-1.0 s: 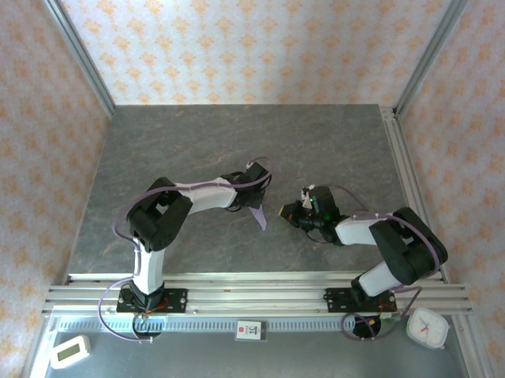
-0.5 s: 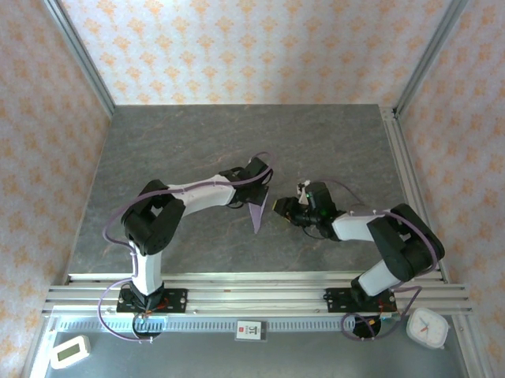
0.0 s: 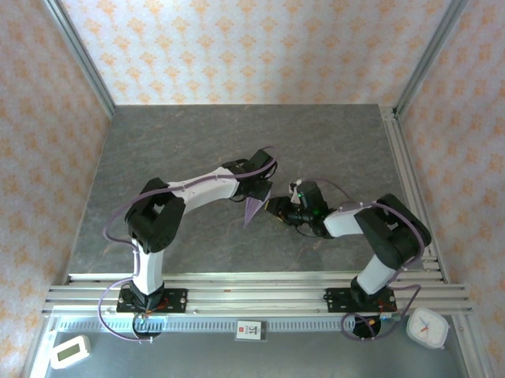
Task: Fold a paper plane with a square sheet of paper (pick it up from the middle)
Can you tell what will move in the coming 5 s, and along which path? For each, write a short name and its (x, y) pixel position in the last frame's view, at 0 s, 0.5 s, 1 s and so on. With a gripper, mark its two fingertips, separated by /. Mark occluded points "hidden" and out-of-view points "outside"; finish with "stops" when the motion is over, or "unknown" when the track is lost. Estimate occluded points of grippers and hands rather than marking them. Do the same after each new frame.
purple folded paper plane: (256, 199) (256, 203) (256, 204) (256, 204) (257, 203) (259, 196) (262, 190) stops
robot's left gripper: (258, 188)/(258, 188) (257, 192)/(257, 192) (253, 199)/(260, 202) (253, 205)/(261, 208) (253, 207)/(260, 210) (255, 197)/(263, 200) (254, 192)/(263, 195) (257, 186)/(266, 189) (258, 174)/(270, 178) (207, 139)/(238, 139) (132, 172)/(162, 161)
robot's right gripper: (266, 207)/(272, 211) (266, 201)/(269, 204) (269, 204)/(269, 204) (268, 204)/(268, 204) (276, 190)/(282, 196) (294, 181)/(299, 188) (296, 188)/(301, 195) (296, 190)/(302, 197) (295, 190)/(302, 198) (325, 151)/(346, 167) (353, 164)/(379, 179)

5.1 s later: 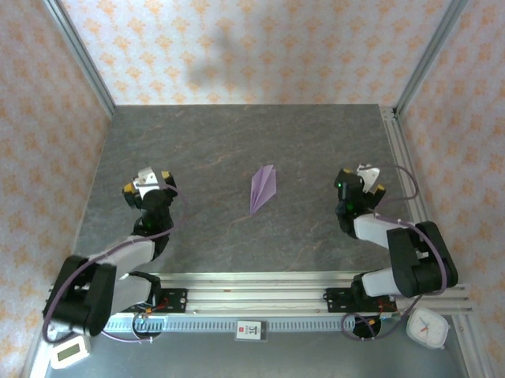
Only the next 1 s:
robot's left gripper: (132, 184)/(161, 173) (142, 179)/(170, 174) (142, 175)/(170, 170)

